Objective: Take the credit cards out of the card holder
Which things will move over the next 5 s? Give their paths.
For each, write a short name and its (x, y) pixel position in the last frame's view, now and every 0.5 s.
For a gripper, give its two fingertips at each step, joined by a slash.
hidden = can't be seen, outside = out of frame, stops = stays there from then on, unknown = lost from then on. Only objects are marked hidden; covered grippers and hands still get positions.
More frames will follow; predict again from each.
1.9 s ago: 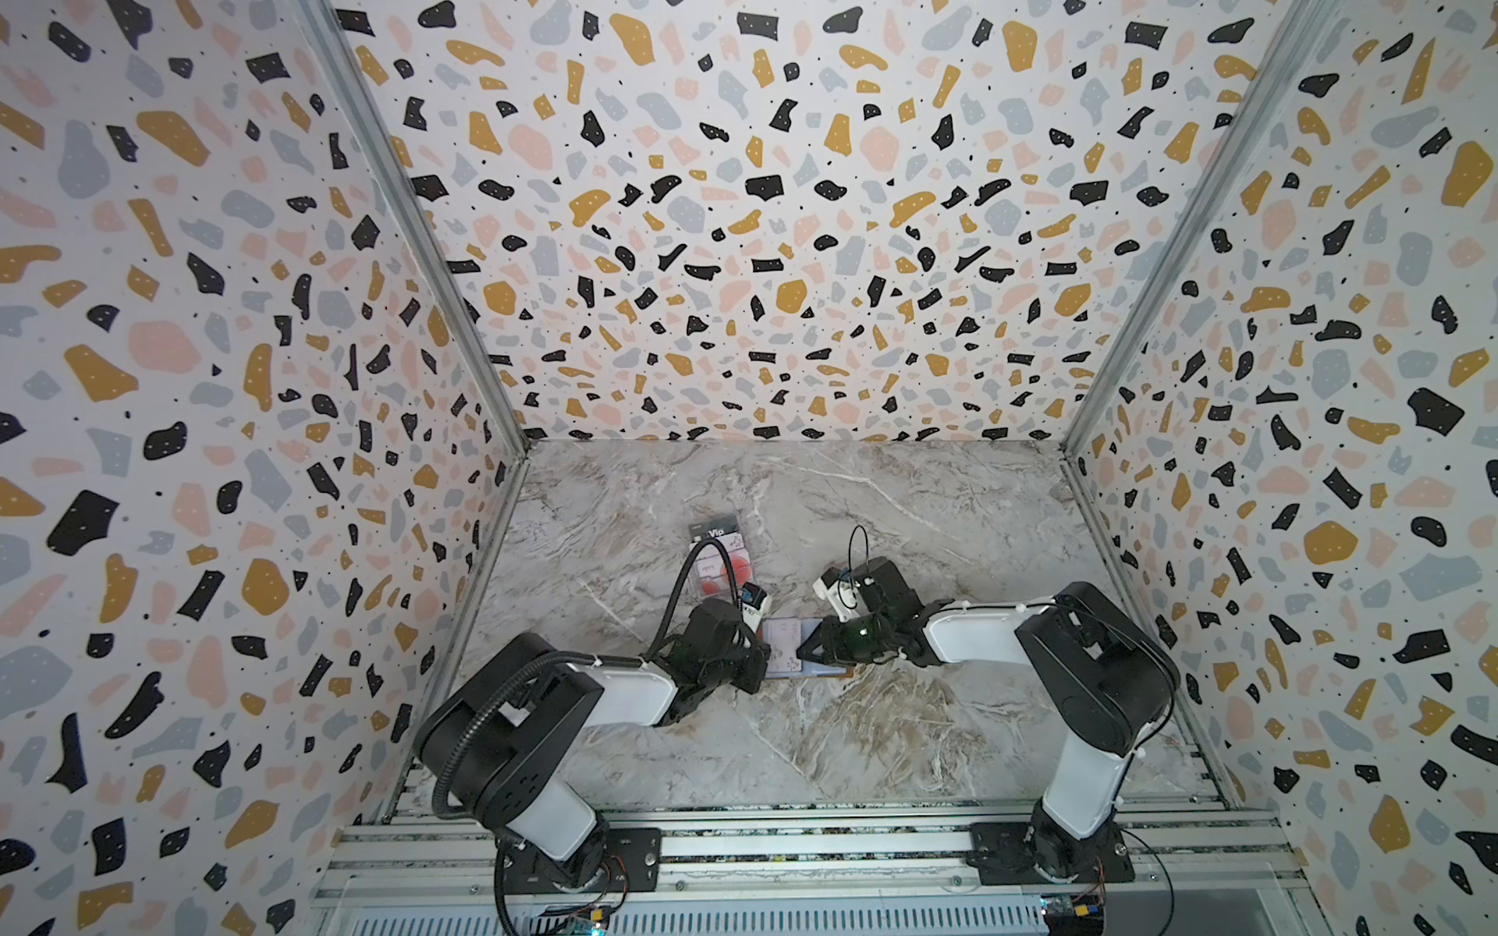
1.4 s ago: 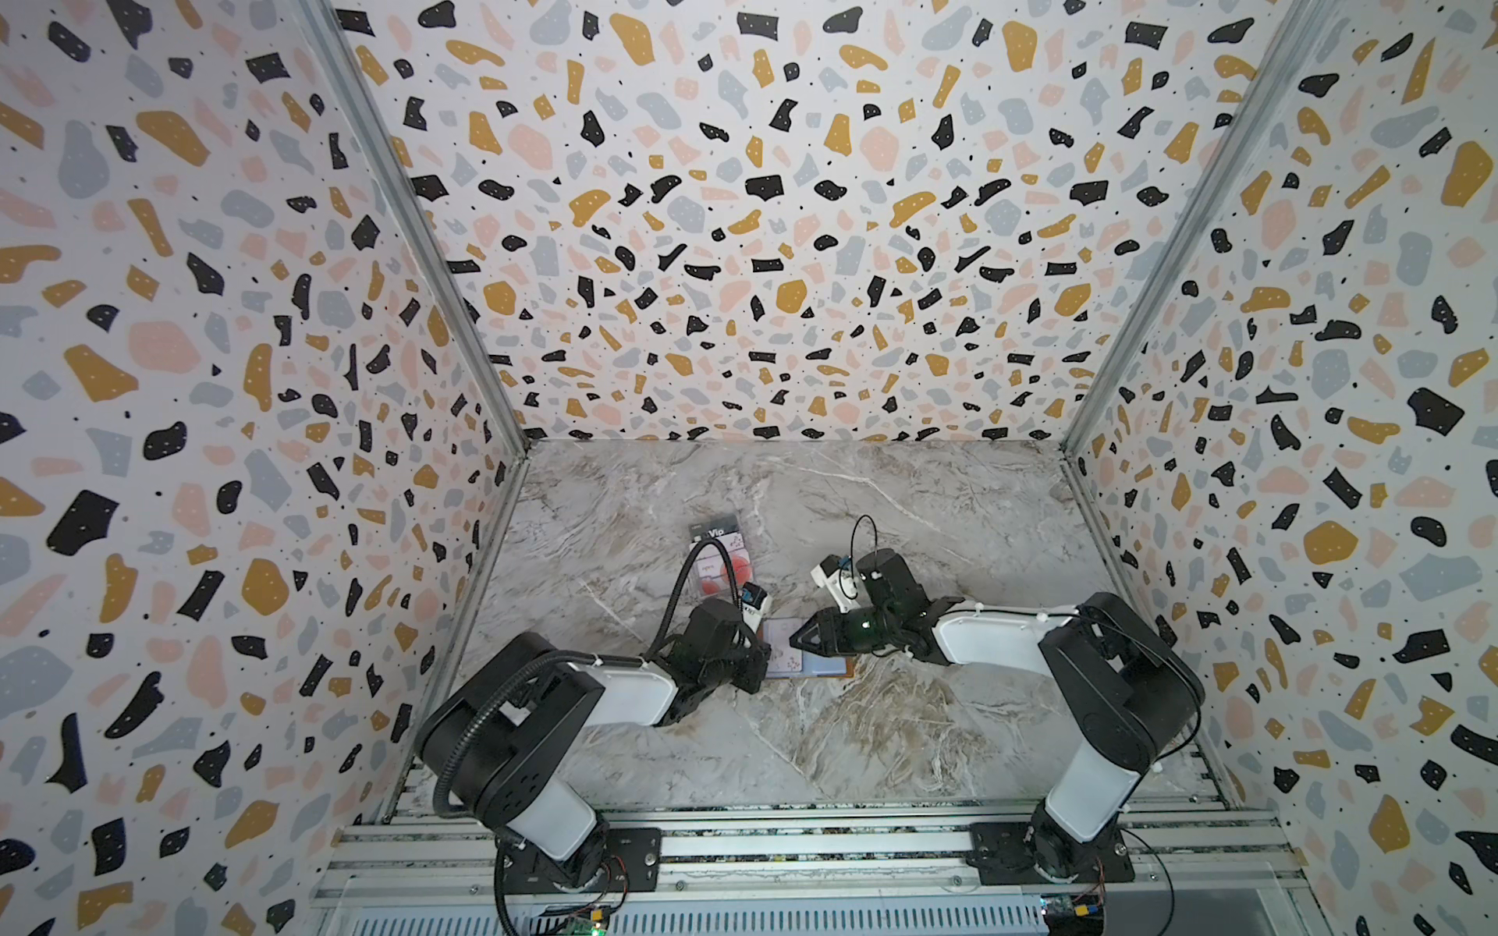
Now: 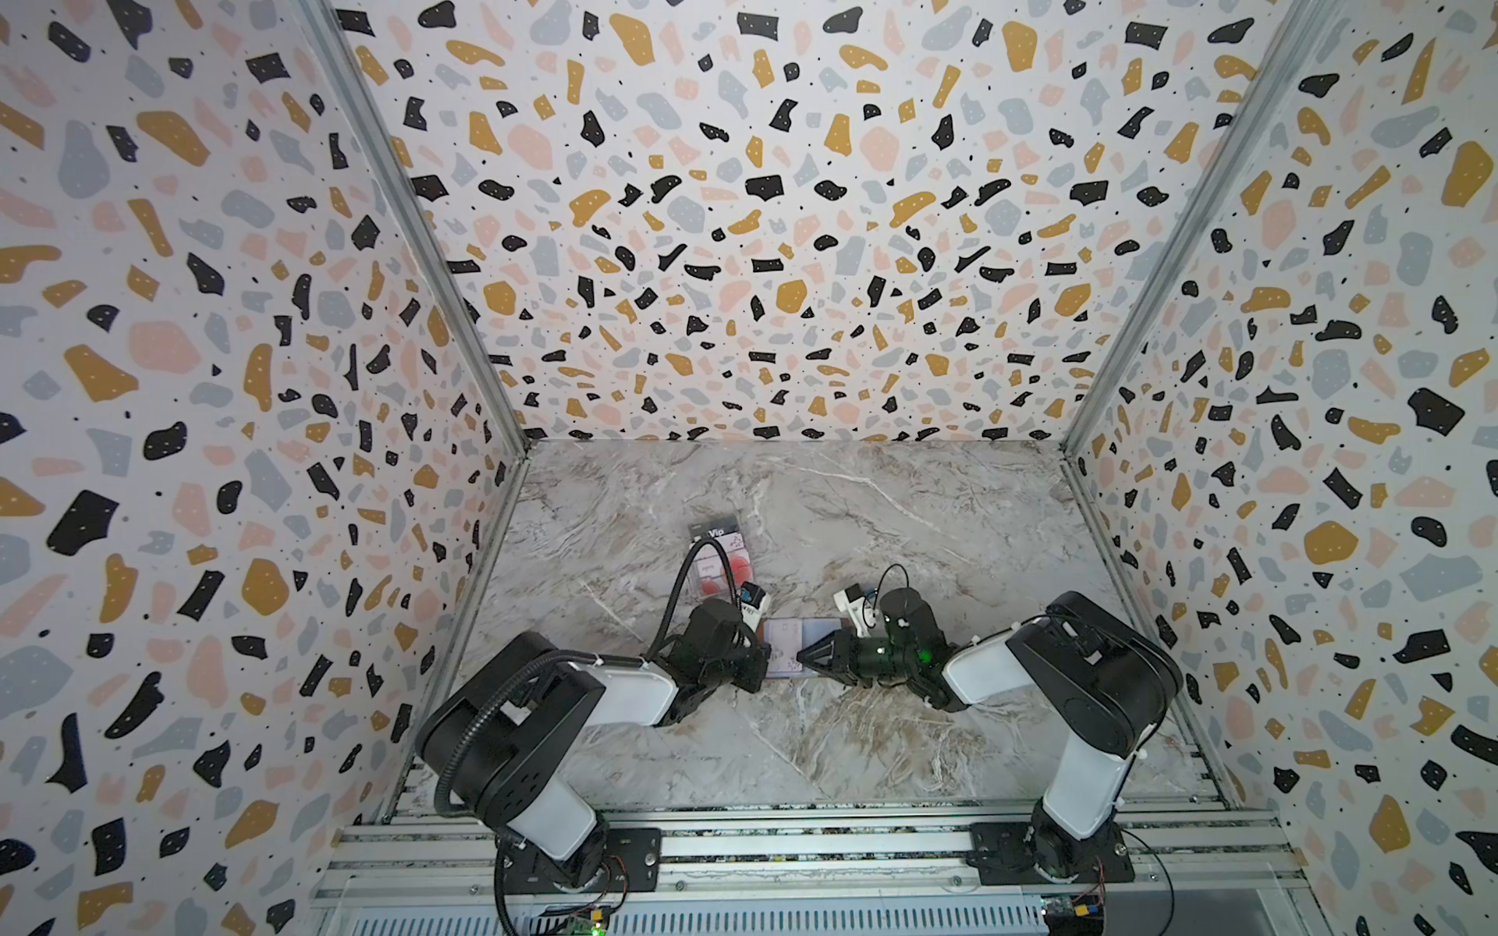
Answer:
robot's right gripper: (798, 657)/(804, 662) (798, 662)/(804, 666) (795, 663)/(800, 668) (792, 661)/(797, 666) (785, 646)/(791, 650) (783, 641)/(789, 645) (777, 637)/(783, 641) stops

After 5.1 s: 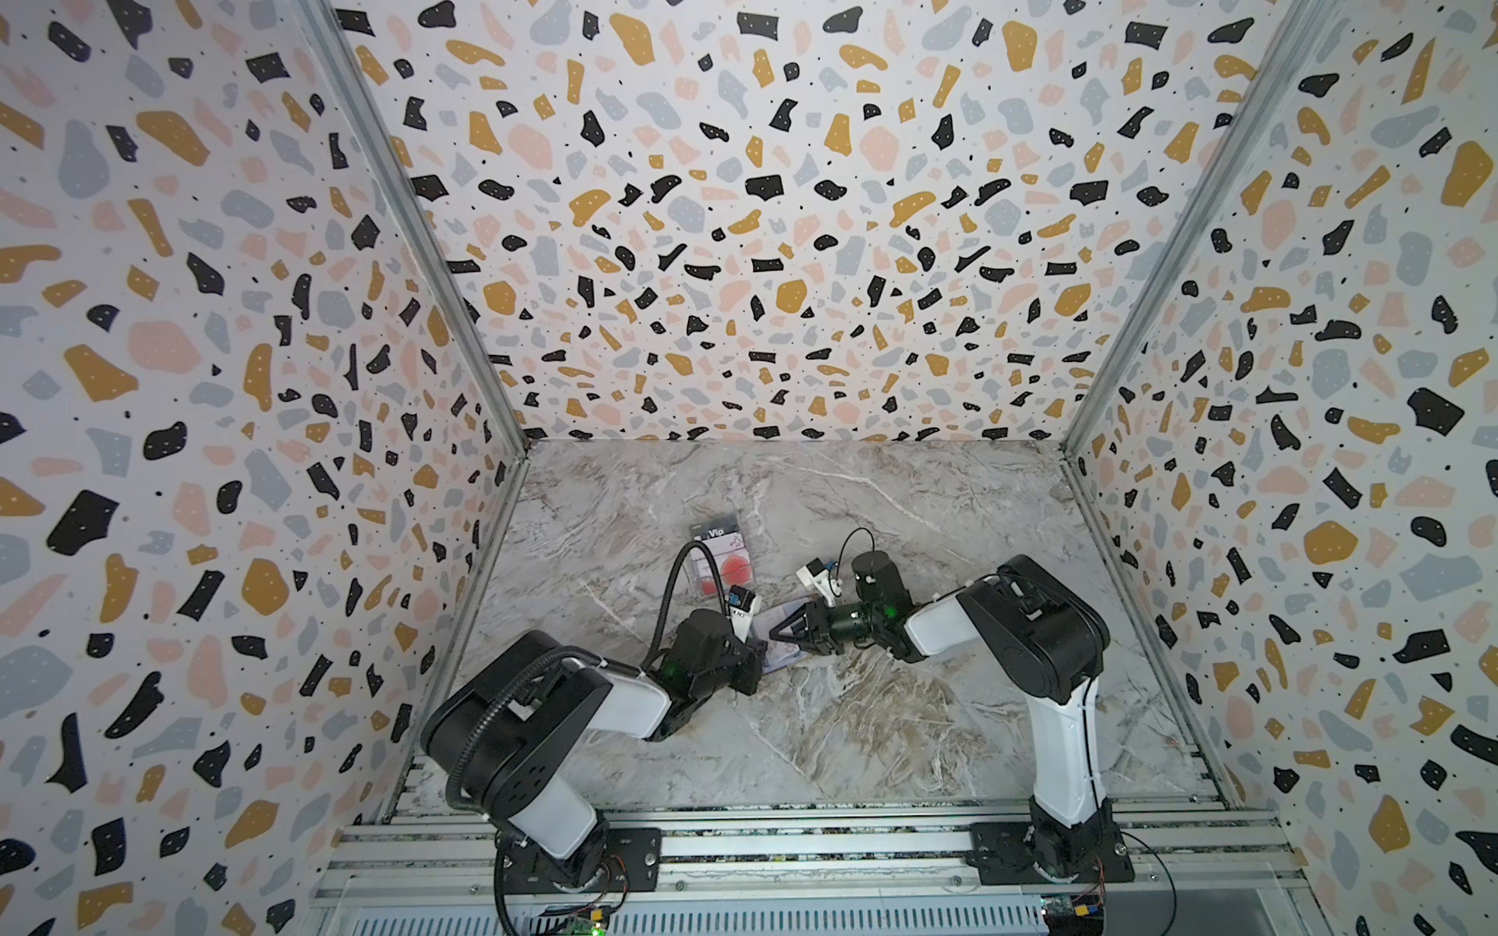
pale pink credit card: (775, 632) (777, 630) (784, 623) (791, 615) (816, 606) (836, 587) (819, 615) (816, 600) (813, 584) (810, 575) (811, 595)
robot's left gripper: (765, 647)/(765, 647) (765, 644)/(765, 645) (767, 643)/(767, 643) (767, 642)/(767, 642) (767, 642)/(767, 643) (772, 590)/(791, 602) (793, 601)/(805, 620) (801, 632)/(801, 632) (800, 588)/(800, 588) (792, 567)/(792, 567) (790, 572)/(795, 578)
robot's right gripper: (770, 636)/(776, 641) (771, 632)/(777, 637) (780, 627)/(784, 631) (794, 621)/(796, 623) (821, 613)/(821, 613) (842, 594)/(842, 594) (828, 624)/(828, 623) (819, 643)/(819, 642) (829, 646)/(829, 628) (824, 595)/(822, 585) (825, 587)/(825, 587)

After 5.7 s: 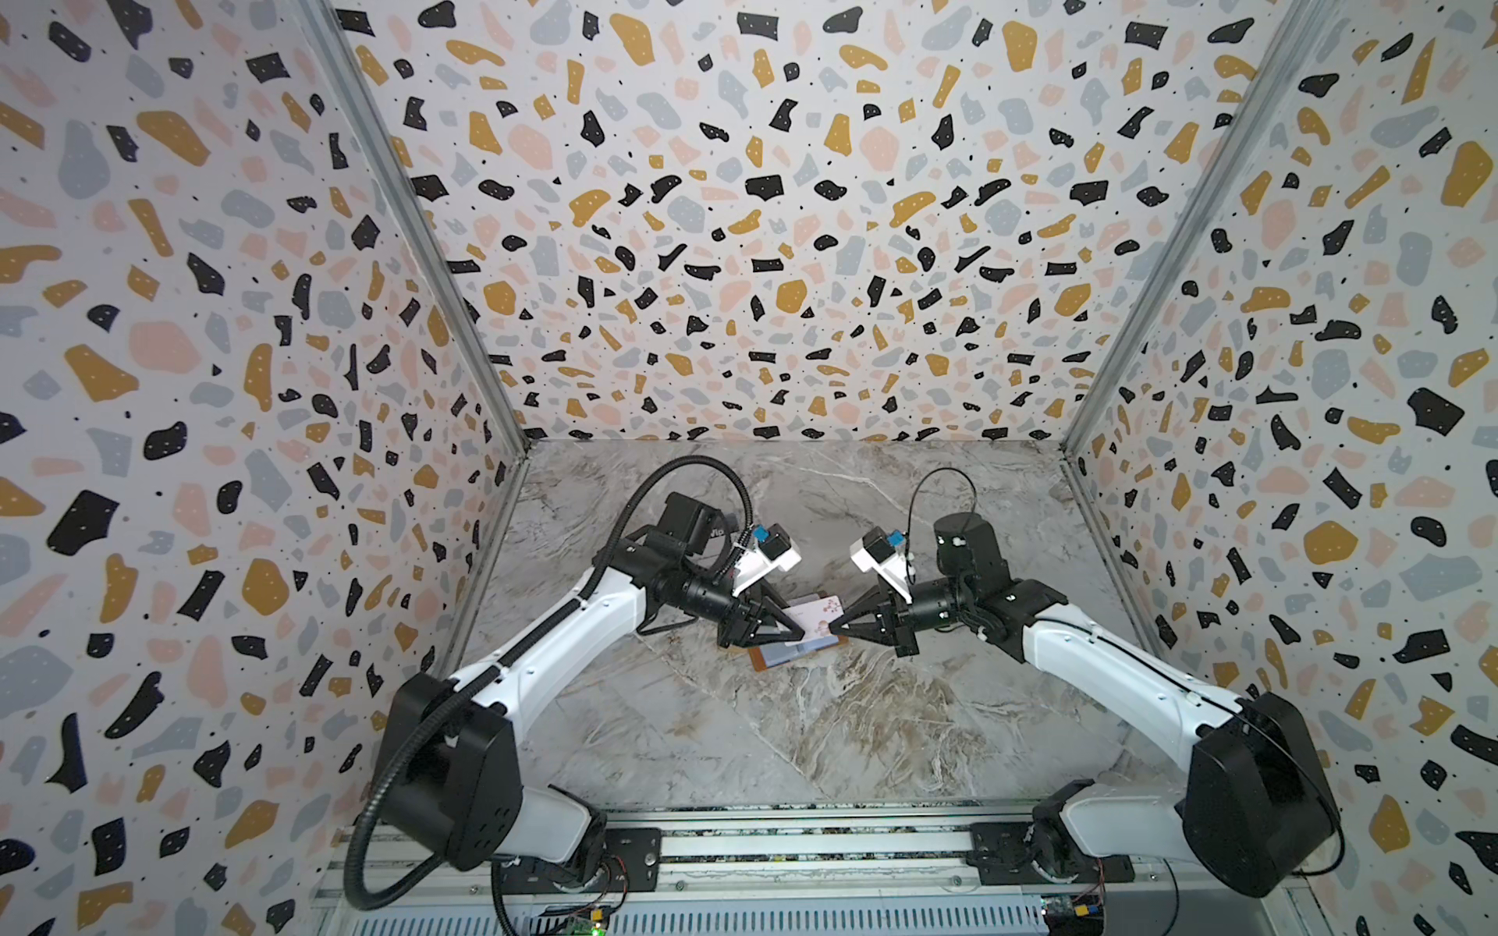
pale pink credit card: (812, 622) (795, 642) (785, 642) (773, 649) (764, 652) (756, 616) (746, 561) (730, 520) (712, 526) (712, 534) (712, 541)
robot's left gripper: (799, 623)/(801, 635) (783, 661)/(782, 663) (770, 649)/(769, 650) (769, 647)/(766, 657) (765, 649)/(765, 650) (742, 607)/(742, 607) (746, 562)/(745, 562) (718, 488)/(718, 488) (705, 515)/(705, 515) (713, 527)/(713, 527) (715, 535)/(715, 535)
robot's right gripper: (830, 628)/(830, 628) (812, 649)/(812, 649) (806, 644)/(806, 643) (797, 647)/(797, 647) (789, 655)/(789, 652) (811, 617)/(820, 595) (818, 600)/(831, 580) (829, 598)/(843, 580) (840, 599)/(856, 581) stops

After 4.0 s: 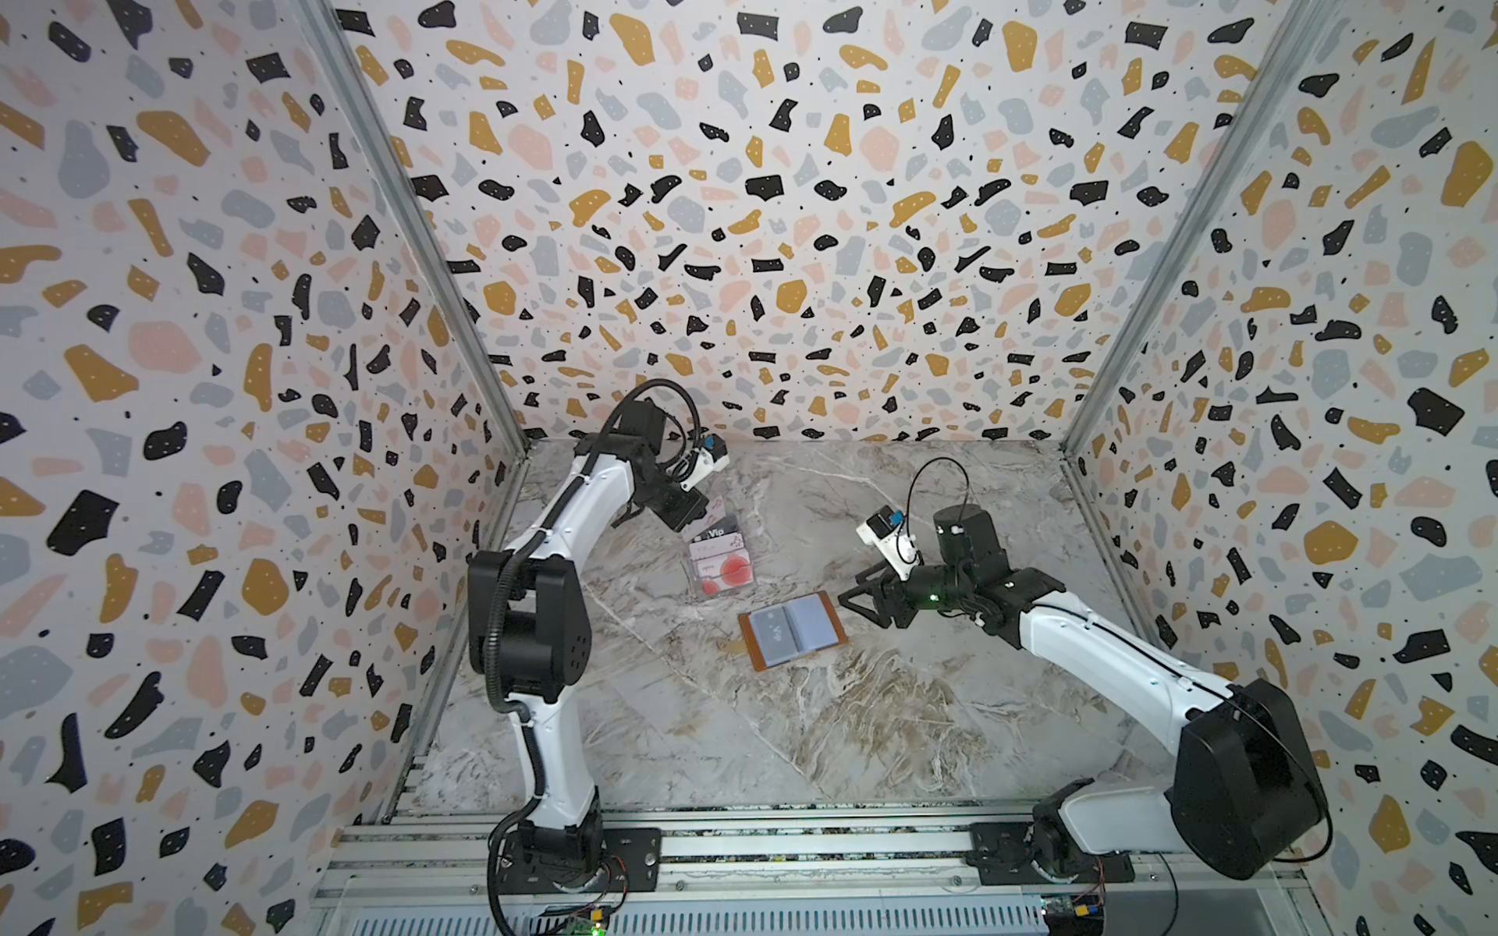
robot's left gripper: (705, 515)/(705, 515) (713, 527)/(713, 527) (715, 535)/(715, 535) (722, 546)/(722, 546) (723, 545)/(724, 547) (722, 540)/(727, 551) (712, 499)/(721, 513) (738, 625)/(746, 632) (742, 630)/(744, 631) (730, 654)/(732, 654) (730, 648)/(731, 648)
robot's right gripper: (840, 599)/(856, 581) (842, 603)/(858, 586) (845, 603)/(862, 586) (846, 603)/(863, 585) (848, 601)/(864, 583) (848, 601)/(865, 584) (846, 603)/(867, 584) (810, 626)/(835, 607) (777, 629)/(805, 606) (761, 644)/(788, 619) (764, 651)/(790, 624)

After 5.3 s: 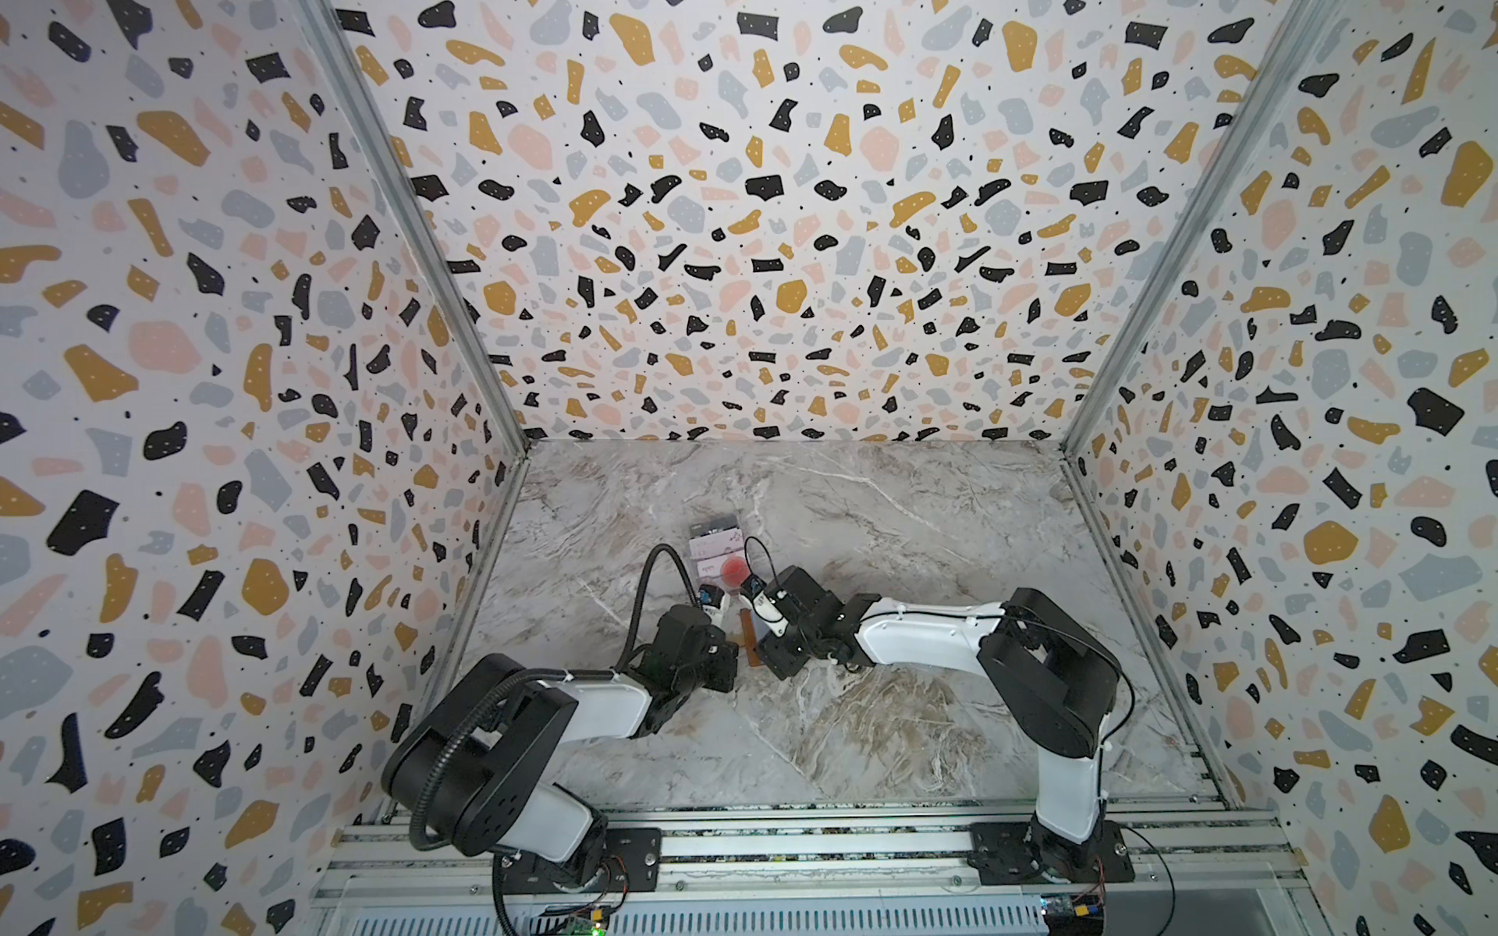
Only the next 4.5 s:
robot's left gripper: (730, 648)/(731, 648) (730, 648)/(731, 648) (731, 649)/(732, 649) (760, 606)/(761, 606) (758, 621)/(758, 621) stops
robot's right gripper: (760, 655)/(786, 626) (766, 649)/(789, 624) (774, 643)/(791, 625) (773, 644)/(789, 627) (773, 643)/(789, 627) (775, 643)/(793, 624) (780, 642)/(795, 625) (786, 635)/(795, 626) (792, 630)/(802, 620) (782, 641)/(801, 620)

